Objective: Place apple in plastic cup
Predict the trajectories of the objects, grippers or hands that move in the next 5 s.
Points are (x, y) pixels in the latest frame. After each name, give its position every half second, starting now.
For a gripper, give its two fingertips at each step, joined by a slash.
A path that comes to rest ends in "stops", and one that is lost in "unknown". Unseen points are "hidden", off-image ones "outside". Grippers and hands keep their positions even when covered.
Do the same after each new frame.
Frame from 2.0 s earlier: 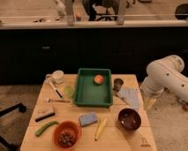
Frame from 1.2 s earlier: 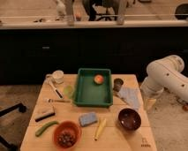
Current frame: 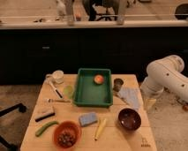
robot's right gripper: (145, 109)/(140, 88) (145, 109)/(140, 88) (145, 109)/(140, 88) (143, 109)/(137, 88) (134, 108)/(127, 87) (129, 106)/(122, 86) (126, 104)/(119, 85) (126, 104)/(119, 85) (123, 99)/(117, 81) (117, 94)/(111, 77) (111, 92)/(105, 77)

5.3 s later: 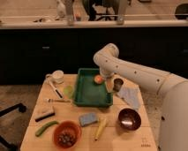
robot's right gripper: (109, 92)/(103, 76) (109, 92)/(102, 76) (108, 91)/(102, 75) (104, 88)/(99, 71) (99, 85)/(93, 70) (98, 85)/(92, 71) (100, 85)/(95, 71) (101, 84)/(96, 70) (100, 84)/(94, 71) (100, 85)/(94, 73) (102, 85)/(97, 73)

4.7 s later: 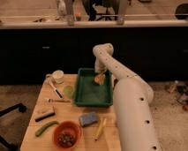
red apple: (99, 79) (99, 79) (99, 79) (99, 80) (100, 80) (100, 79) (98, 77) (94, 77) (93, 77) (93, 78) (83, 83)
robot's right gripper: (100, 85)/(95, 73) (103, 85)/(98, 73) (102, 86)/(97, 74) (100, 85)/(97, 77) (100, 81)/(99, 79) (100, 78)/(99, 77) (98, 77)/(97, 76) (93, 77)/(93, 76) (92, 77)/(92, 76) (92, 78)/(92, 77) (83, 82)/(82, 82)

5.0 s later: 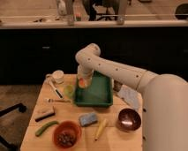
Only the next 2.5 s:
red apple: (83, 83) (77, 85) (75, 85) (75, 85) (71, 86) (66, 86)
robot's right gripper: (83, 82)/(82, 82) (76, 85)/(75, 84) (74, 85)/(73, 84) (74, 85)/(73, 84) (68, 86)/(67, 85) (65, 86)/(64, 86)

